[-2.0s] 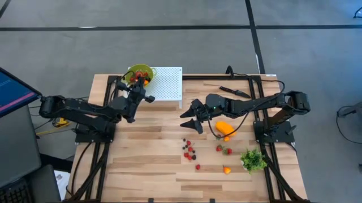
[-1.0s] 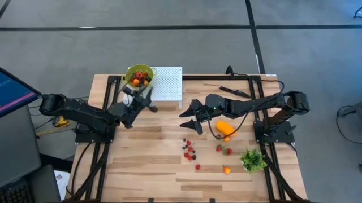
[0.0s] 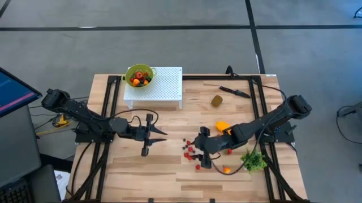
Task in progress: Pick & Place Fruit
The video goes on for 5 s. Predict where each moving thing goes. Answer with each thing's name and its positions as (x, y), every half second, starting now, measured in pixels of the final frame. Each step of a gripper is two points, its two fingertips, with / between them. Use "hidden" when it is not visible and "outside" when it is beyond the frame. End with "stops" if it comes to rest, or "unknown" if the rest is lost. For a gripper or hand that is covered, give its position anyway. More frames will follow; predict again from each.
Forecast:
red raspberry: (198, 167) (198, 167) hidden hidden hidden hidden hidden hidden hidden (181, 144) (178, 140)
robot's left gripper: (168, 135)/(167, 140) (168, 136)/(167, 140) (168, 136)/(167, 140) (168, 136)/(167, 140) (168, 136)/(167, 140) (168, 136)/(167, 140) (168, 136)/(167, 140) (168, 136)/(167, 140) (167, 138)/(166, 142) (167, 127)/(167, 130) (170, 130)/(171, 135)
robot's right gripper: (191, 156)/(192, 145) (195, 169)/(196, 158) (194, 171)/(196, 161) (197, 171)/(199, 164) (199, 172)/(202, 165) (198, 171)/(201, 164) (197, 168)/(199, 163) (197, 167)/(198, 163) (191, 159)/(192, 155) (181, 148)/(182, 143) (173, 139)/(173, 134)

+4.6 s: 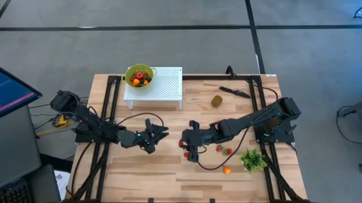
red raspberry: (181, 144) (177, 140) (174, 135) (172, 130) (171, 128) (171, 128) (170, 125) (151, 91) (141, 75) (138, 76) (133, 78)
robot's left gripper: (169, 129)/(169, 134) (170, 130)/(171, 134) (170, 129)/(171, 132) (172, 129)/(173, 132) (172, 125)/(173, 128) (172, 127)/(173, 129) (172, 124)/(173, 127) (152, 81)/(155, 83) (140, 72)/(144, 74) (142, 75)/(146, 77) (146, 80)/(152, 84)
robot's right gripper: (180, 146)/(181, 141) (172, 138)/(173, 133) (173, 136)/(173, 131) (170, 131)/(171, 126) (170, 130)/(170, 126) (170, 129)/(170, 125) (173, 130)/(173, 121) (179, 130)/(181, 121) (179, 129)/(181, 121) (179, 129)/(181, 121) (180, 135)/(180, 127)

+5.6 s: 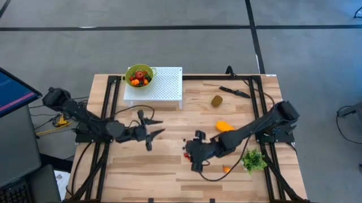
robot's left gripper: (164, 122)/(165, 129) (163, 130)/(164, 137) (163, 130)/(164, 137) (163, 130)/(164, 137) (163, 130)/(164, 137) (163, 130)/(164, 137) (167, 139)/(166, 143) (167, 136)/(167, 139) (166, 135)/(167, 138) (170, 131)/(170, 134) (170, 130)/(170, 132)
robot's right gripper: (187, 157)/(188, 149) (193, 162)/(194, 155) (193, 160)/(195, 153) (193, 161)/(194, 154) (193, 160)/(194, 157) (196, 163)/(196, 159) (190, 161)/(190, 157) (176, 150)/(176, 146) (168, 140)/(168, 136) (165, 136)/(165, 132) (165, 134)/(165, 130)

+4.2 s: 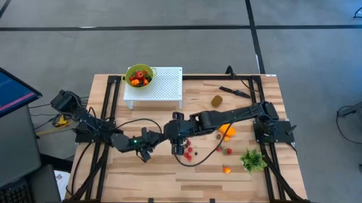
blackberry: hidden hidden hidden (169, 130) (151, 94) (141, 77) (141, 82) stops
robot's left gripper: (167, 135)/(167, 138) (170, 129)/(171, 132) (170, 130)/(170, 132) (170, 128)/(170, 130) (149, 80)/(152, 83) (145, 73)/(148, 75) (144, 74)/(151, 79) (156, 98)/(161, 106) (165, 128)/(165, 137) (172, 131)/(171, 138) (175, 128)/(174, 135)
robot's right gripper: (167, 138)/(167, 134) (165, 134)/(165, 130) (165, 134)/(165, 130) (174, 138)/(175, 128) (189, 133)/(191, 123) (189, 132)/(191, 124) (192, 133)/(193, 126) (196, 146)/(197, 140) (203, 131)/(204, 126) (200, 119)/(201, 115) (209, 116)/(210, 111)

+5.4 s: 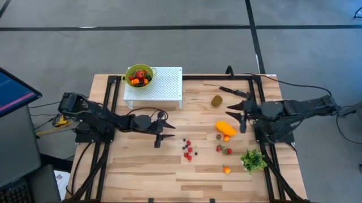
blueberry: (184, 140) (184, 140) (184, 140) (184, 140) (184, 140) (181, 135) (165, 112) (150, 88) (140, 74) hidden hidden
robot's left gripper: (175, 129)/(175, 136) (182, 134)/(181, 140) (183, 137)/(183, 142) (186, 140)/(185, 145) (186, 141)/(185, 143) (186, 140)/(186, 142) (167, 89)/(169, 91) (142, 72)/(144, 73) (143, 73)/(145, 75) (142, 72)/(147, 75) (169, 112)/(169, 118)
robot's right gripper: (226, 112)/(227, 108) (233, 108)/(234, 104) stops

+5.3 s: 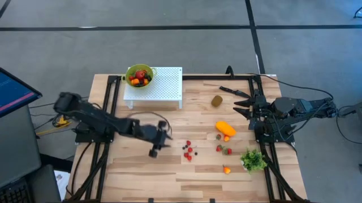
blueberry: (184, 148) (184, 148) (184, 148) (184, 148) (184, 149) (184, 149) (180, 139) (169, 116) (158, 93) (141, 80) (137, 78)
robot's left gripper: (173, 140)/(171, 145) (180, 145)/(178, 151) (181, 145)/(181, 150) (184, 146)/(183, 152) (185, 147)/(184, 152) (186, 149)/(185, 152) (185, 149)/(185, 151) (185, 148)/(185, 150) (168, 95)/(169, 97) (141, 78)/(142, 79) (139, 77)/(143, 80)

